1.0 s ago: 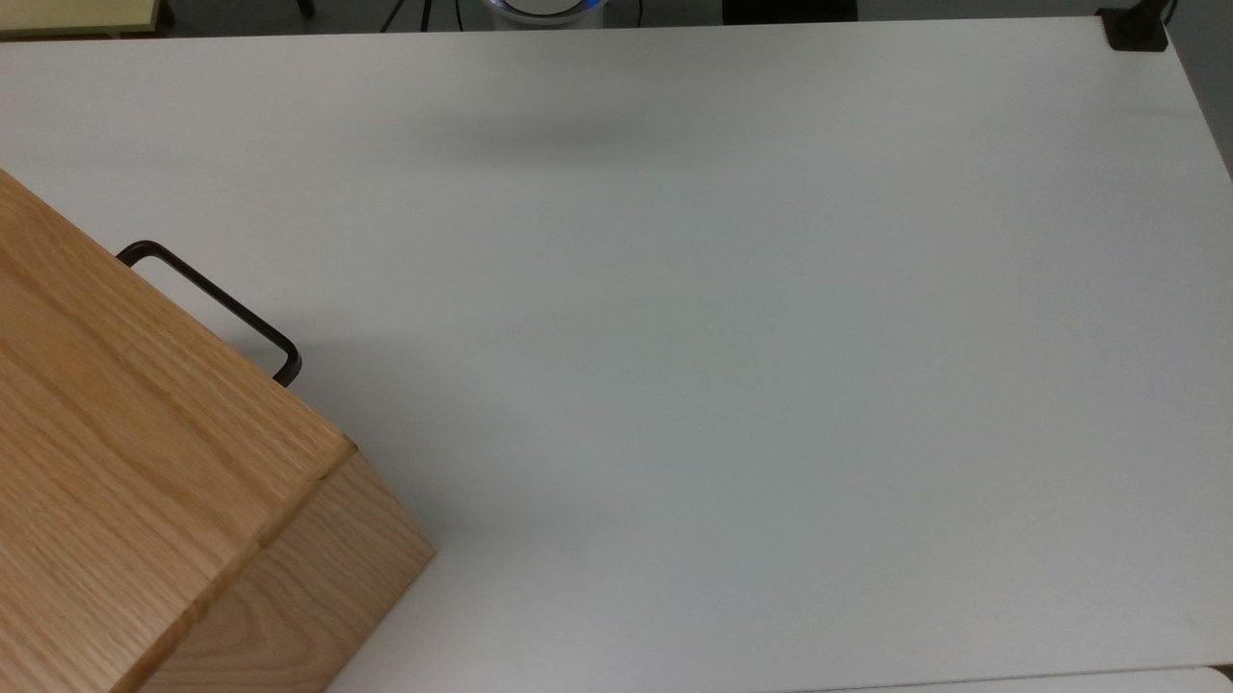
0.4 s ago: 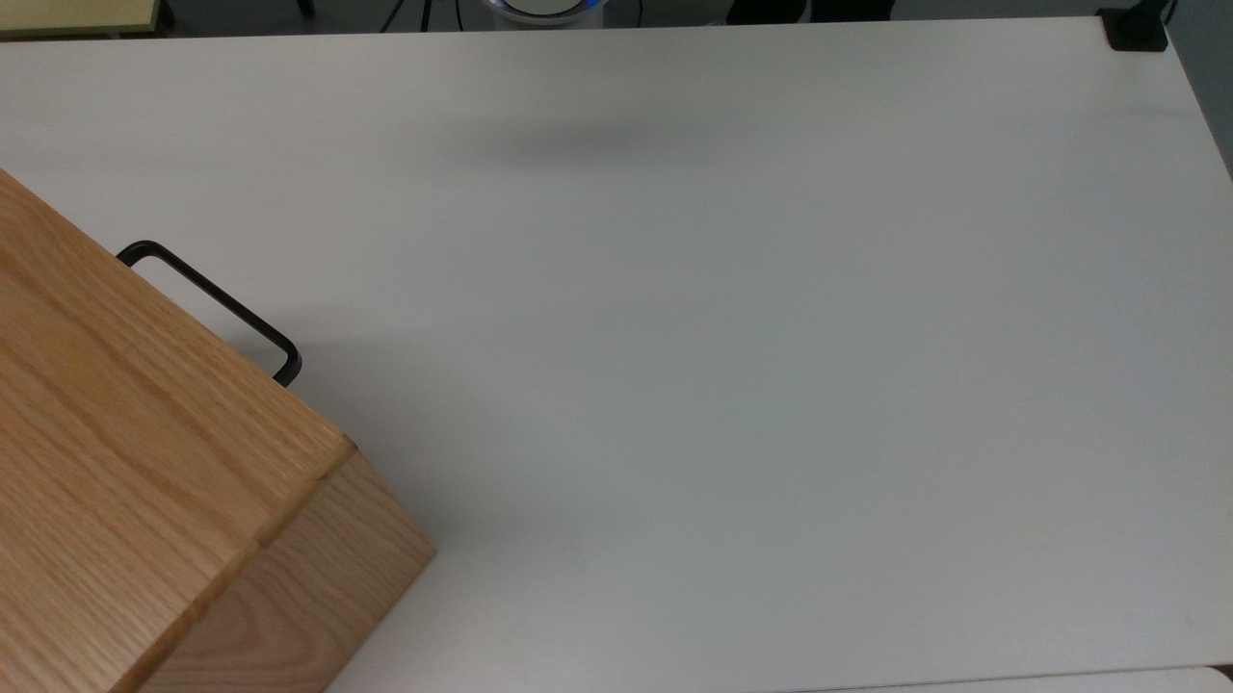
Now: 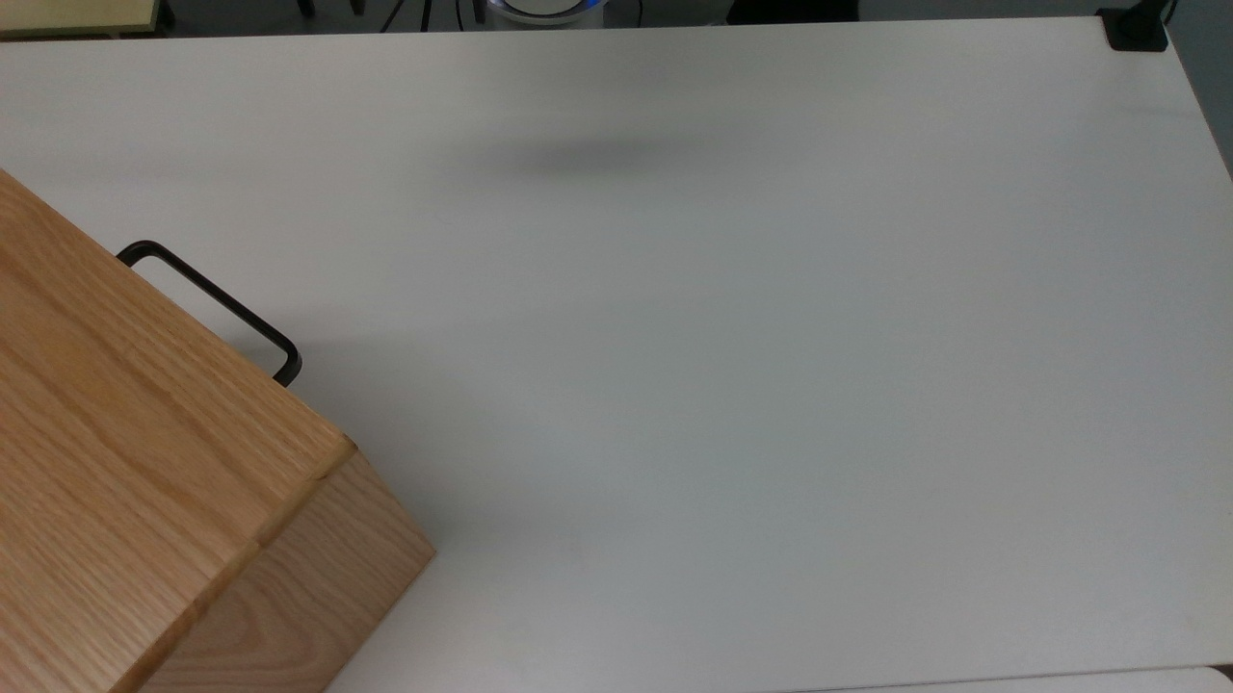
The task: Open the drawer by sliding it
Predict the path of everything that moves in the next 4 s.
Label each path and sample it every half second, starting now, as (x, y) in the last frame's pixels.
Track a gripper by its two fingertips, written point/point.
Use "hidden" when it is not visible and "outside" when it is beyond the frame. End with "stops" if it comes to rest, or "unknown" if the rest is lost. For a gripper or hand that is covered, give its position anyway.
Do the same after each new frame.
wooden drawer with black handle: (89, 456) (89, 456) (89, 456) (91, 454) (100, 446) (178, 373) (310, 249) (321, 239) (322, 239)
gripper: (370, 18)/(480, 24) (294, 115)/(410, 90) (176, 256)/(298, 241) (192, 330)/(264, 318) (232, 333)/(254, 329) (297, 266)/(316, 261) (453, 99)/(465, 94) (489, 60)/(532, 42) outside

